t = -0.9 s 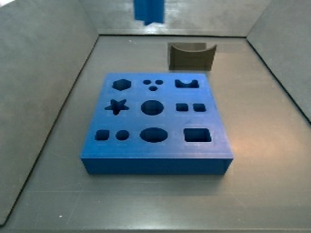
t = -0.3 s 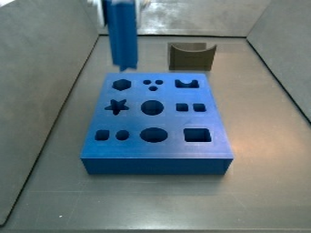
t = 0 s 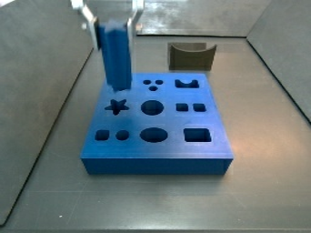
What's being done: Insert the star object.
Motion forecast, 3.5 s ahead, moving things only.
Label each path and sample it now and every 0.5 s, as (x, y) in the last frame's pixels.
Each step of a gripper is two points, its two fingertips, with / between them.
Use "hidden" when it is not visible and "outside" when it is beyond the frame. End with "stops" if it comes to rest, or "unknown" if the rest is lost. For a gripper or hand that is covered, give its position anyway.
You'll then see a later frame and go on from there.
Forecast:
blue star peg: (116, 55) (117, 80) (117, 84) (114, 84) (109, 86) (107, 94) (106, 99) (112, 102)
blue board with shaped holes: (156, 123) (156, 123) (156, 123) (156, 123) (151, 122) (148, 122) (147, 121) (152, 121)
robot gripper: (98, 50)/(131, 51) (101, 74)/(131, 76) (100, 79)/(130, 81) (98, 81)/(128, 79) (94, 85)/(123, 81) (93, 93)/(121, 89) (93, 97)/(121, 93) (99, 101)/(126, 97)

